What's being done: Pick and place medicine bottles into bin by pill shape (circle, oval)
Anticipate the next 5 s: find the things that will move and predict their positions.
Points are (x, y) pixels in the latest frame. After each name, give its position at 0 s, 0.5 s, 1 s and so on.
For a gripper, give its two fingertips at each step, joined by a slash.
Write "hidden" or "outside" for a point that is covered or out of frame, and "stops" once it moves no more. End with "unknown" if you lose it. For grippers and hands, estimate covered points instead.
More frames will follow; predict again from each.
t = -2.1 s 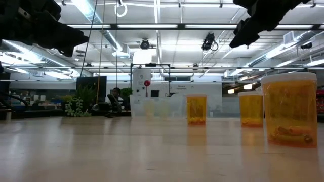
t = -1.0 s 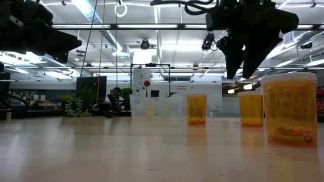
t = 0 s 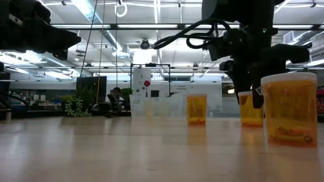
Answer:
amber pill bottle with white cap: (252, 109) (244, 103) (237, 97) (236, 97) (235, 98) (234, 98) (242, 103) (248, 108) stops
robot's right gripper: (258, 106)/(243, 104) (252, 97)/(239, 96) (240, 94)/(231, 95) (226, 81)/(222, 82) (220, 85)/(218, 85) (234, 97)/(233, 97) (245, 104)/(246, 103) (244, 104)/(246, 103) (242, 101)/(243, 99) (231, 92)/(233, 91) (219, 82)/(220, 81)

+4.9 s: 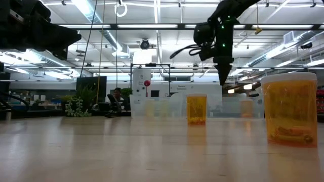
amber pill bottle with white cap: (196, 110) (196, 110) (196, 110) (196, 110) (196, 110) (196, 110) (197, 109) (195, 108) (198, 101) (203, 87) (206, 76)
robot's right gripper: (222, 85)/(222, 83) (212, 76)/(211, 75) (208, 70)/(206, 70) (204, 76)/(199, 78) (191, 69)/(184, 72) (197, 91)/(188, 91) (201, 103)/(193, 102) (199, 103)/(193, 102) (202, 95)/(197, 95) (205, 72)/(202, 73) (209, 73)/(207, 74)

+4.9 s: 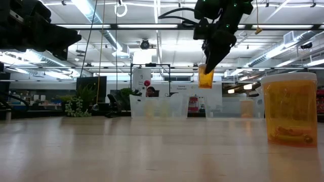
amber pill bottle with white cap: (206, 76) (207, 74) (213, 82) (213, 98) (215, 106) (215, 108) stops
robot's right gripper: (207, 72)/(205, 74) (207, 71)/(207, 72) (213, 77)/(214, 77) (211, 96)/(211, 96) (213, 103)/(214, 103) (214, 103)/(215, 103) (220, 96)/(221, 97) (219, 76)/(219, 77) (220, 71)/(221, 72) (220, 71)/(222, 72) (222, 64)/(223, 67)

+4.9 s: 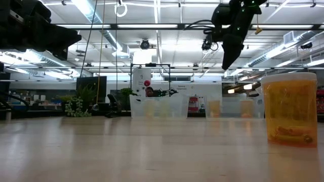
robot's right gripper: (223, 67)/(224, 69) (219, 53)/(219, 57) (213, 36)/(211, 44) (220, 24)/(216, 35) (227, 25)/(220, 38) (237, 23)/(227, 39) outside/(225, 21) outside/(233, 10) (264, 29)/(237, 47) (244, 19)/(217, 37) (250, 26)/(214, 42)

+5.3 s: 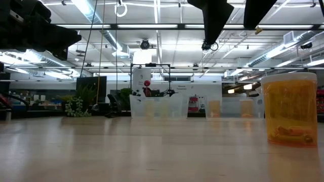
amber pill bottle with white cap: (290, 110) (290, 110) (290, 110) (288, 110) (282, 107) (266, 92) (249, 79) (229, 73) (214, 67) (208, 66) (211, 74)
robot's right gripper: (253, 27)/(214, 43) (276, 65)/(231, 72) (315, 54)/(249, 67) outside/(260, 92) (311, 93)/(260, 93) (302, 88)/(259, 89) (259, 63)/(234, 66) (236, 65)/(218, 66) (219, 61)/(207, 62) (210, 60)/(202, 61) (212, 71)/(207, 71)

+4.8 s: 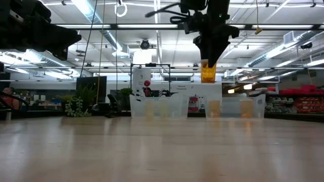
amber pill bottle with white cap: (209, 71) (215, 79) (221, 82) (227, 93) (233, 104) (236, 108) stops
robot's right gripper: (211, 67)/(204, 67) (215, 75)/(212, 76) (219, 79)/(220, 80) (232, 99)/(233, 99) (234, 104)/(235, 104) (233, 103)/(234, 104) (228, 91)/(229, 92) (228, 69)/(228, 72) (242, 47)/(234, 54) (312, 44)/(289, 54) outside

